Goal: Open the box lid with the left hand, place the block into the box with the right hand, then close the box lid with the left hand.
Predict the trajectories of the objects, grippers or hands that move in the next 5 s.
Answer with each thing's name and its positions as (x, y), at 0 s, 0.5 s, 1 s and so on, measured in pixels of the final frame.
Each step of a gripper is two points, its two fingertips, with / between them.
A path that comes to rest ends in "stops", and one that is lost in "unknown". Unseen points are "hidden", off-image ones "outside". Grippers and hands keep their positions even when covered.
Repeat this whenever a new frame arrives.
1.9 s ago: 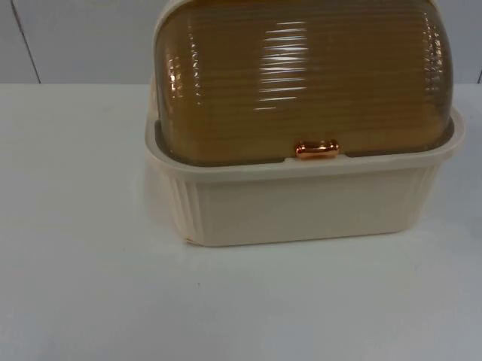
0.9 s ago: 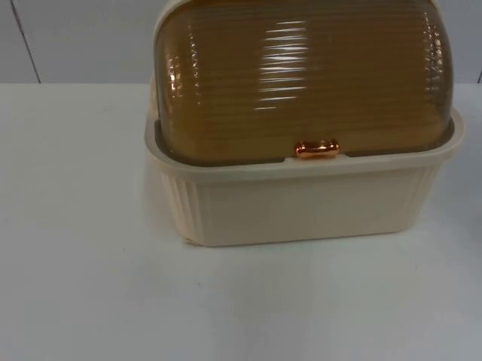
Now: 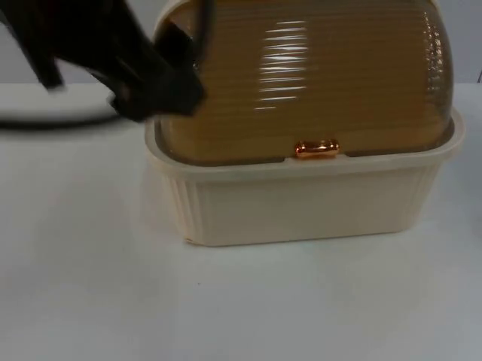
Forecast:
amber translucent box lid: (304, 80) (304, 80) (304, 80) (304, 80) (304, 80) (304, 71) (303, 38) (303, 29) stops
robot's left gripper: (137, 49)/(200, 120) (317, 79)/(309, 184) (336, 100)/(332, 185) (335, 146)/(335, 154) (347, 181)/(347, 181) (310, 158)/(310, 158) (305, 66)/(305, 66) (294, 65)/(294, 65) outside outside outside

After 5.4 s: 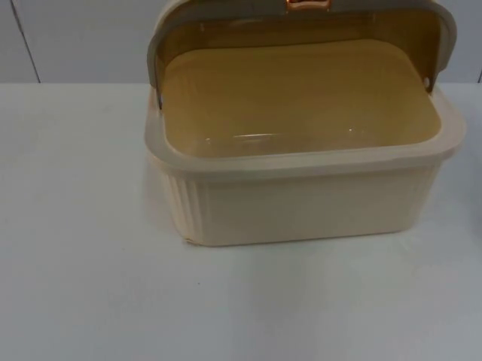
red block: hidden hidden hidden hidden hidden hidden hidden (409, 5) (345, 80) (306, 154) (282, 157)
robot's right gripper: outside outside outside outside outside outside outside outside (337, 78)/(372, 64) (296, 106)/(346, 87) (345, 66)/(416, 43)

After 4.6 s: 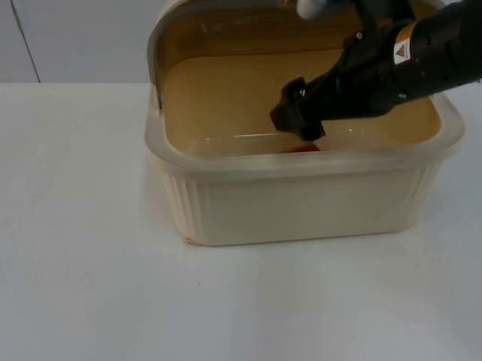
amber translucent box lid: (300, 28) (300, 28) (300, 28) (300, 28) (300, 28) (300, 28) (300, 28) (300, 28) (300, 28) (303, 36) (304, 68)
red block: (300, 168) (277, 155) stops
robot's left gripper: outside outside outside outside outside outside outside outside outside (323, 24)/(323, 25) (324, 147)/(324, 147)
robot's right gripper: (291, 107)/(350, 84) (379, 14)/outside outside outside outside outside outside outside outside outside outside

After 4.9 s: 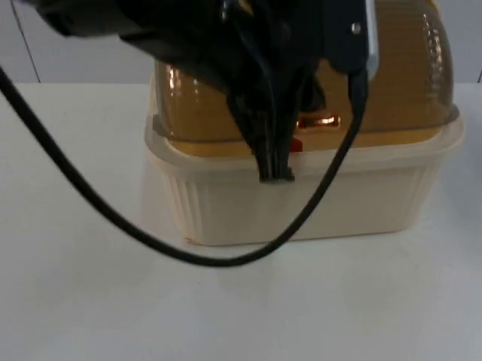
amber translucent box lid: (304, 65) (304, 80) stops
robot's left gripper: (325, 131)/(325, 131) outside outside outside outside outside outside outside stops

